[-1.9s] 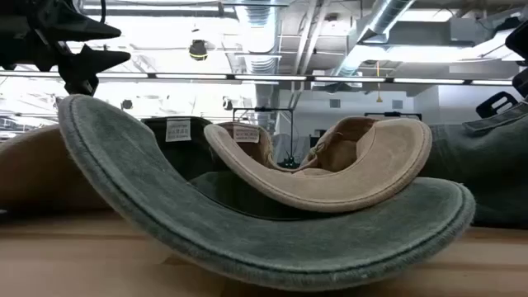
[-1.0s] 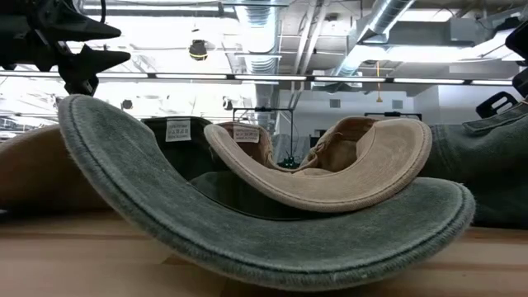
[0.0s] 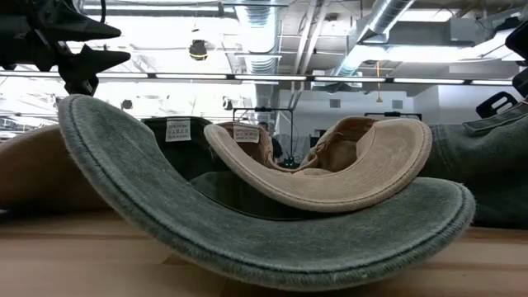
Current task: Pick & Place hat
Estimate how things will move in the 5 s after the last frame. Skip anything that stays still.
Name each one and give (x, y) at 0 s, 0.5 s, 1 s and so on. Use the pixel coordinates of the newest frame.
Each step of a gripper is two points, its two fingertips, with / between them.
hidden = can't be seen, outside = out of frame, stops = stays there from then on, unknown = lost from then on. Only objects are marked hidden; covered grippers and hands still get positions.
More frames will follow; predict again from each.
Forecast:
robot's right gripper: (526, 93)/(526, 93) (526, 93)/(526, 93) (526, 93)/(526, 93) (526, 93)/(526, 93) (526, 93)/(526, 93) (526, 93)/(526, 93) (506, 90)/(506, 90) (445, 34)/(445, 34) outside outside outside

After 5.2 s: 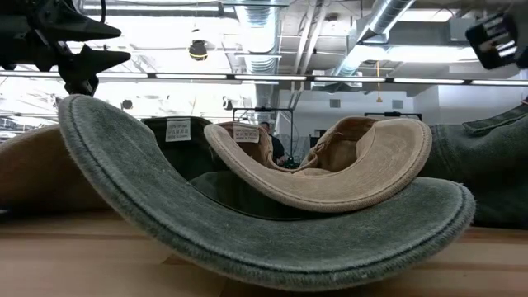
dark green baseball cap: (482, 167) (483, 171) (477, 152) (470, 134) (461, 111) (449, 82) (413, 47) (398, 27) hidden hidden (398, 11)
robot's left gripper: (129, 55)/(120, 36) (129, 55)/(120, 36) (129, 55)/(120, 36) (129, 55)/(120, 36) (129, 55)/(120, 36) (133, 48)/(125, 31) (139, 37)/(131, 17) (227, 25)/(222, 3) outside outside outside
robot's right gripper: outside/(524, 66) outside outside outside outside outside outside outside outside outside outside

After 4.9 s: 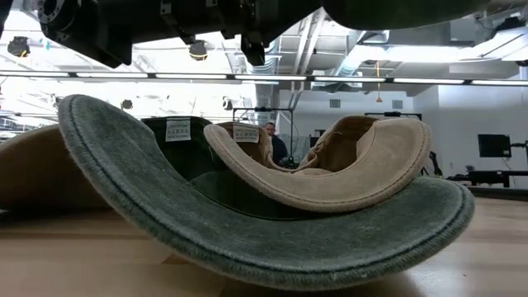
dark green baseball cap: (399, 12) (391, 11) hidden hidden (388, 29) (388, 27) (388, 20) stops

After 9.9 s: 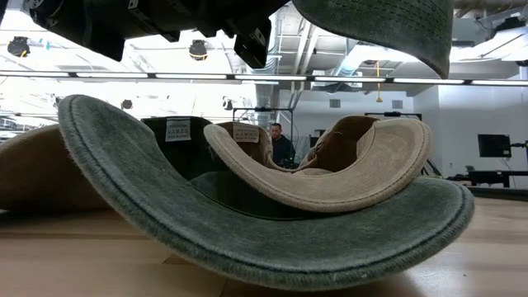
dark green baseball cap: (384, 24) (384, 24) (385, 26) (458, 17) (427, 48) (375, 38) (367, 48) (358, 59) (351, 97) (347, 128) (345, 139)
robot's right gripper: outside outside outside outside outside outside outside (356, 16)/(356, 16) (349, 58)/(349, 58) (348, 92)/(348, 92) (346, 107)/(346, 107)

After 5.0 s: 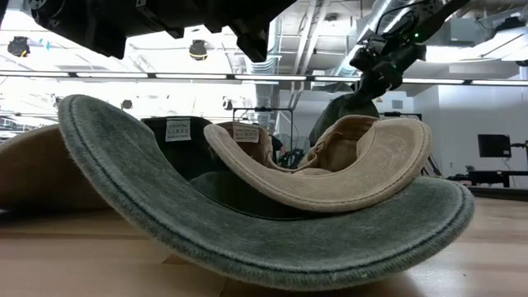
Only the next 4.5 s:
dark green baseball cap: (345, 139) (345, 139) (345, 139) (345, 140) (345, 140) (348, 142) (346, 130) (344, 136) (345, 135) (353, 126)
robot's right gripper: (346, 107)/(346, 107) (346, 107)/(346, 107) (347, 106)/(345, 108) (348, 110)/(345, 112) (338, 106)/(335, 107) (345, 114)/(345, 114) (351, 95)/(351, 95) (344, 99)/(344, 98) (348, 111)/(348, 111) (338, 90)/(338, 90)

